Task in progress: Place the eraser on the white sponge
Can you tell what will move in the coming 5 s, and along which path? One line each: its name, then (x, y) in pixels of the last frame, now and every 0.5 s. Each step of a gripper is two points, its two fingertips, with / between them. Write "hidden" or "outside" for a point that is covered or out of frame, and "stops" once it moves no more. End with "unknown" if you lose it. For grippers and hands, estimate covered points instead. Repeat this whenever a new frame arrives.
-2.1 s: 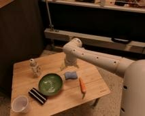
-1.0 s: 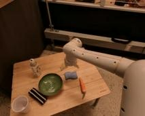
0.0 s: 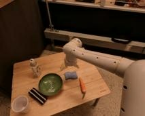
robot's right gripper: (76, 68)/(61, 71) (72, 68)/(58, 73) (59, 74)/(45, 85) (41, 76)/(28, 92) (35, 78)/(22, 95) (35, 79)/(23, 94) (37, 81)/(25, 95) (37, 81)/(26, 96) (36, 86)/(28, 96) (36, 87)/(29, 97) (37, 88)/(30, 98)

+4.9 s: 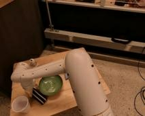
black eraser with white stripes: (39, 96) (40, 95) (40, 85) (46, 71) (54, 62) (62, 59) (69, 61) (74, 65) (76, 71) (74, 73) (72, 73)
robot's right gripper: (37, 88)/(30, 98) (37, 89)/(33, 95) (34, 83)/(33, 84) (39, 67)/(39, 68) (51, 57)/(50, 57) (58, 55)/(57, 55) (66, 56)/(65, 57) (71, 61)/(71, 61) (72, 67)/(71, 67) (70, 69)/(69, 69) (68, 69)/(67, 69)

